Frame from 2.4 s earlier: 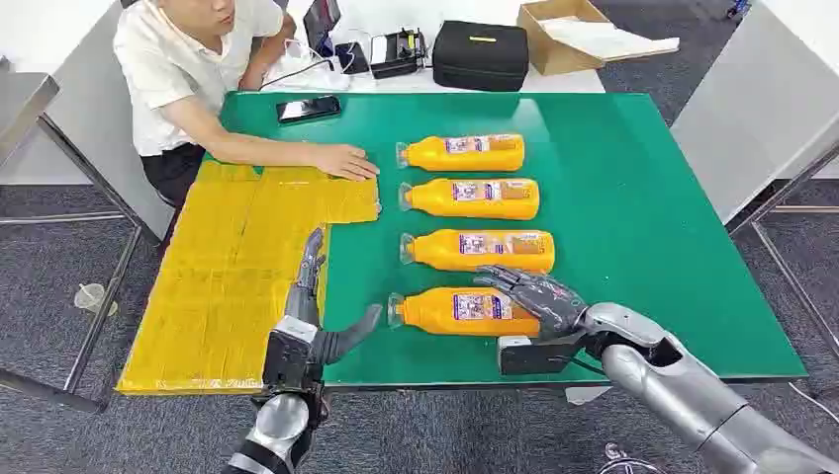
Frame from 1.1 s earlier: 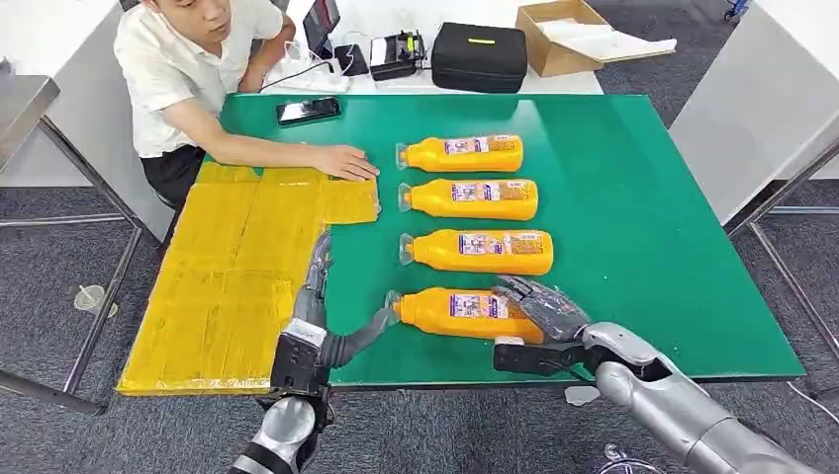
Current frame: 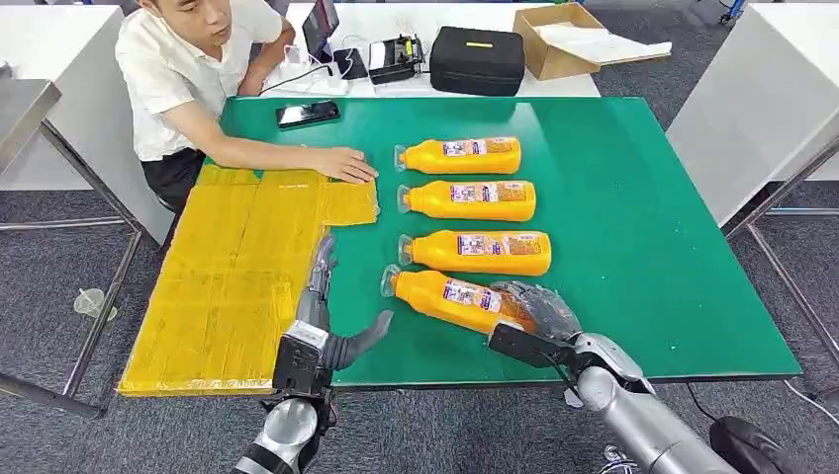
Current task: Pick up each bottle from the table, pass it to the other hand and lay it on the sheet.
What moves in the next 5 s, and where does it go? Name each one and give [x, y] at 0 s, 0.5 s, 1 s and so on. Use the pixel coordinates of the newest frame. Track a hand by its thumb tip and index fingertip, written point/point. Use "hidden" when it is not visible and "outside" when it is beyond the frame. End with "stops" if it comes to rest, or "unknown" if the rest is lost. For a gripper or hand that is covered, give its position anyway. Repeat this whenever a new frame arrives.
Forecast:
orange detergent bottle: [461, 302] [461, 291] [460, 284] [458, 271] [430, 258] [381, 277] [347, 288] [340, 285] [343, 282] [333, 288] [308, 292]
left robot hand: [389, 312]/[329, 236] [390, 313]/[330, 236] [386, 317]/[328, 236] [369, 322]/[332, 250] [355, 327]/[339, 264] [355, 324]/[330, 258] [344, 310]/[328, 240] [337, 300]/[325, 238] [341, 295]/[324, 243] [341, 302]/[306, 255] [325, 316]/[292, 259]
right robot hand: [499, 333]/[492, 285] [499, 334]/[498, 282] [488, 335]/[496, 283] [474, 329]/[490, 277] [445, 322]/[464, 267] [405, 341]/[420, 280] [379, 352]/[389, 288] [373, 351]/[383, 286] [371, 352]/[383, 283] [421, 334]/[452, 268] [523, 302]/[581, 252]

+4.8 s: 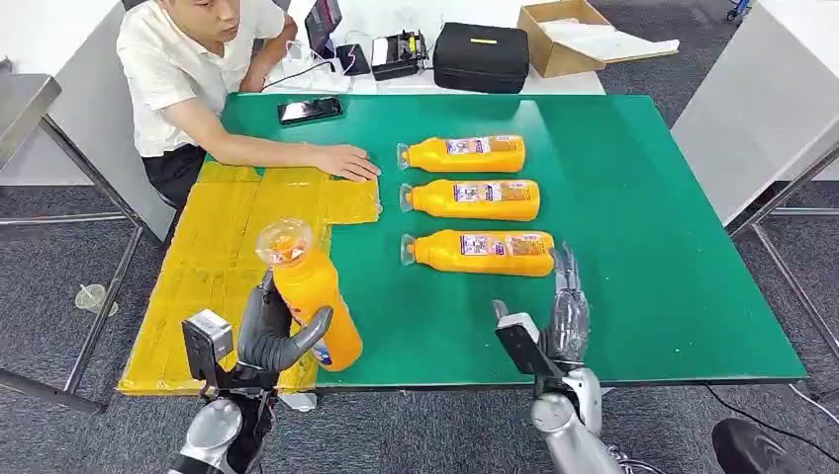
orange detergent bottle: [311, 296] [299, 296] [289, 302] [291, 297] [291, 297] [291, 297] [292, 298] [292, 299] [281, 162] [281, 155] [281, 155]
orange detergent bottle: [480, 251] [480, 251] [480, 251] [482, 253] [486, 259] [490, 264] [491, 262] [490, 257] [480, 251] [417, 238] [368, 250]
left robot hand: [328, 310]/[278, 264] [322, 324]/[309, 263] [322, 329]/[325, 268] [333, 323]/[328, 253] [345, 319]/[330, 236] [357, 315]/[331, 218] [349, 302]/[306, 205] [326, 283]/[264, 196] [316, 268]/[264, 204] [377, 301]/[351, 234] [389, 298]/[351, 240]
right robot hand: [497, 302]/[556, 249] [529, 300]/[590, 249] [508, 294]/[568, 240] [489, 291]/[538, 236] [486, 290]/[521, 235] [484, 289]/[504, 234] [491, 286]/[505, 236] [505, 282]/[518, 241] [496, 299]/[506, 246] [433, 295]/[446, 235] [392, 314]/[401, 247]
person's hand: [364, 155]/[380, 172] [364, 155]/[380, 172] [364, 155]/[380, 172] [373, 168]/[385, 189] [393, 202]/[398, 228] [414, 236]/[410, 268] [388, 255]/[378, 286] [330, 264]/[315, 289] [296, 145]/[292, 165] [316, 89]/[321, 106] [359, 118]/[357, 134]

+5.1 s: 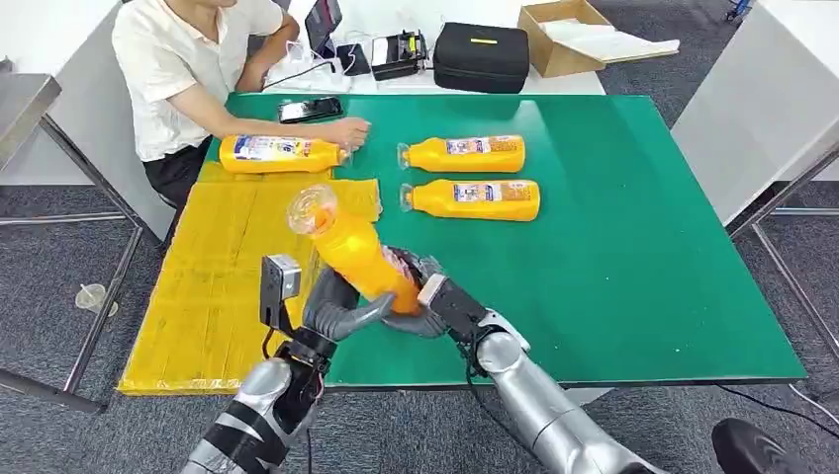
orange detergent bottle: [358, 253] [343, 249] [337, 246] [287, 233] [271, 247] [277, 279] [281, 288] stops
orange detergent bottle: [472, 199] [472, 199] [472, 199] [472, 199] [472, 199] [472, 199] [472, 199] [472, 199] [472, 199] [478, 212] [489, 234]
left robot hand: [392, 297]/[351, 241] [389, 271]/[349, 212] [378, 267]/[343, 228] [331, 250]/[269, 220] [304, 269]/[262, 224] [305, 301]/[292, 250] [313, 305]/[306, 254] [315, 297]/[313, 247] [319, 304]/[312, 229] [332, 306]/[306, 217] [349, 302]/[298, 220]
right robot hand: [384, 318]/[392, 249] [363, 314]/[380, 253] [355, 322]/[368, 238] [407, 313]/[429, 239] [473, 296]/[507, 231] [496, 284]/[539, 224] [476, 282]/[535, 225] [466, 283]/[535, 228] [471, 286]/[540, 230] [489, 278]/[546, 219] [513, 262]/[550, 199]
person's hand: [367, 124]/[364, 140] [366, 124]/[364, 139] [367, 124]/[364, 139] [367, 123]/[364, 138] [366, 123]/[364, 138] [366, 123]/[363, 138] [367, 124]/[364, 138] [367, 125]/[364, 140] [366, 125]/[364, 139] [386, 161]/[384, 178] [421, 222]/[418, 244]

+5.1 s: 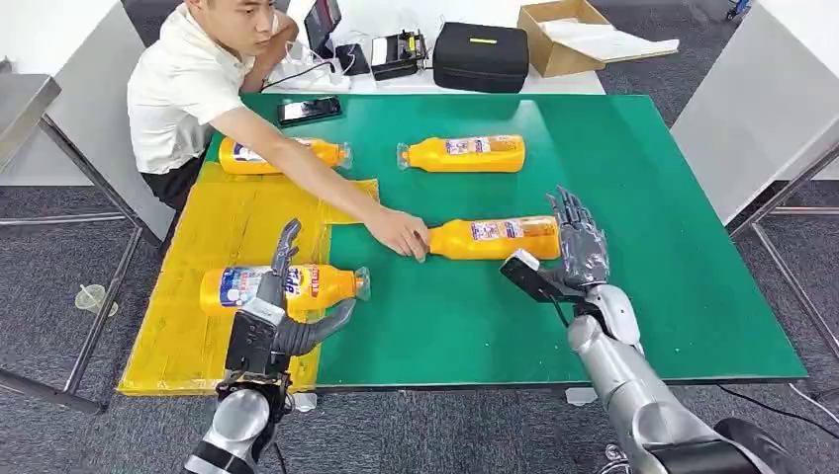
orange detergent bottle: [282, 287] [282, 287] [275, 275] [280, 227] [277, 208] [271, 198] stops
orange detergent bottle: [492, 238] [499, 250] [501, 252] [506, 248] [505, 244] [501, 240] [433, 218] [386, 210] [354, 228] [341, 242] [340, 250]
left robot hand: [353, 301]/[296, 220] [362, 285]/[306, 220] [361, 289]/[309, 218] [364, 291]/[313, 216] [362, 290]/[309, 217] [359, 288]/[304, 218] [360, 291]/[320, 231] [365, 290]/[332, 230] [363, 275]/[312, 210] [358, 266]/[307, 212] [364, 265]/[318, 217]
right robot hand: [518, 259]/[551, 195] [501, 267]/[529, 213] [494, 271]/[520, 221] [500, 268]/[526, 228] [503, 263]/[528, 229] [504, 258]/[527, 228] [443, 263]/[460, 213] [397, 266]/[416, 207] [364, 287]/[385, 230] [354, 301]/[372, 246] [356, 306]/[371, 248]
person's hand: [427, 234]/[425, 257] [400, 231]/[401, 249] [311, 245]/[300, 275] [308, 215]/[292, 238] [298, 166]/[289, 183] [281, 114]/[281, 128] stops

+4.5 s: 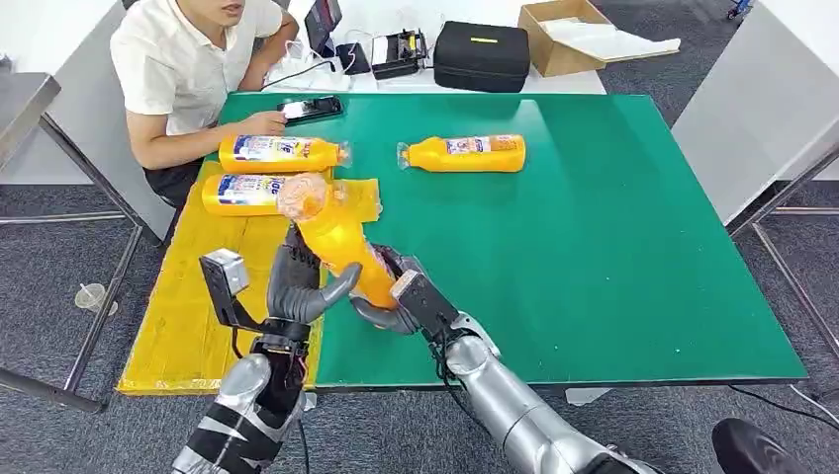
orange detergent bottle: [341, 242] [340, 250] [332, 243] [310, 242] [293, 245] [296, 265] [300, 285] [302, 296] stops
orange detergent bottle: [463, 155] [463, 155] [463, 155] [463, 155] [463, 155] [463, 155] [463, 155] [463, 155] [463, 155] [463, 155] [471, 228]
left robot hand: [358, 266]/[307, 212] [364, 265]/[318, 217] [364, 257]/[325, 198] [344, 248]/[283, 213] [327, 248]/[256, 229] [326, 282]/[291, 246] [325, 317]/[325, 263] [324, 333]/[344, 270] [325, 322]/[339, 261] [340, 334]/[347, 247] [363, 329]/[329, 225]
right robot hand: [354, 301]/[372, 246] [356, 306]/[371, 248] [354, 303]/[375, 244] [362, 303]/[392, 241] [374, 305]/[412, 239] [402, 309]/[438, 243] [429, 313]/[464, 248] [445, 315]/[479, 249] [442, 314]/[476, 248] [447, 316]/[480, 250] [459, 330]/[492, 258]
person's hand: [283, 113]/[286, 124] [282, 113]/[285, 124] [282, 113]/[285, 124] [283, 113]/[285, 124] [283, 113]/[286, 124] [284, 113]/[286, 125] [284, 114]/[287, 125] [289, 102]/[292, 113] [302, 72]/[305, 82] [417, 147]/[413, 169] [416, 224]/[408, 244]

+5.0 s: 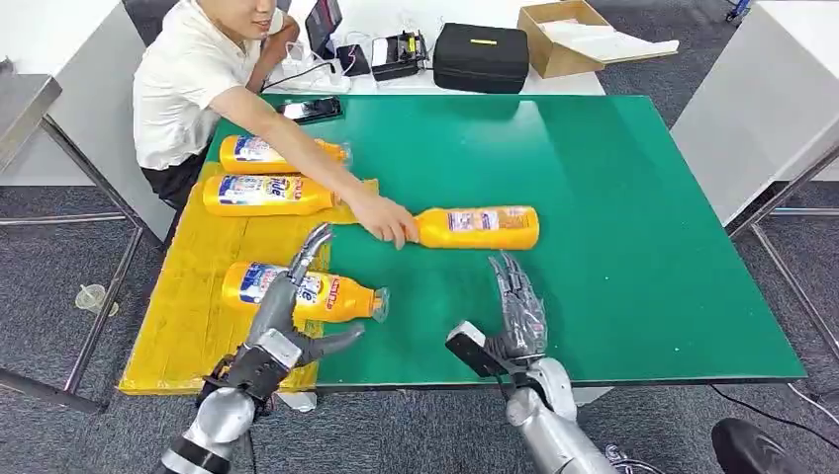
orange detergent bottle: [302, 293] [302, 293] [292, 279] [273, 250] [264, 228] [259, 224] stops
orange detergent bottle: [471, 228] [480, 266] [480, 266] [478, 263] [477, 259] [469, 258] [446, 255] [437, 246] [380, 267] [351, 274] [330, 272]
left robot hand: [363, 329]/[329, 225] [363, 330]/[320, 229] [367, 324]/[322, 225] [370, 317]/[324, 221] [368, 316]/[321, 223] [364, 313]/[313, 222] [342, 302]/[287, 224] [326, 305]/[281, 235] [365, 316]/[325, 241] [374, 307]/[338, 228] [366, 291]/[335, 211]
right robot hand: [459, 330]/[492, 258] [505, 310]/[520, 247] [500, 304]/[517, 239] [494, 293]/[517, 238] [501, 283]/[529, 239] [499, 289]/[520, 246] [480, 306]/[498, 255] [457, 307]/[482, 252] [415, 325]/[435, 264] [395, 326]/[410, 261] [375, 326]/[393, 261]
person's hand: [416, 224]/[408, 244] [421, 233]/[414, 263] [350, 253]/[333, 281] [302, 233]/[290, 262] [293, 206]/[285, 235] [284, 204]/[278, 233] [280, 201]/[275, 233] [275, 196]/[270, 226] [265, 192]/[268, 219] [261, 189]/[262, 220] [266, 95]/[271, 115]

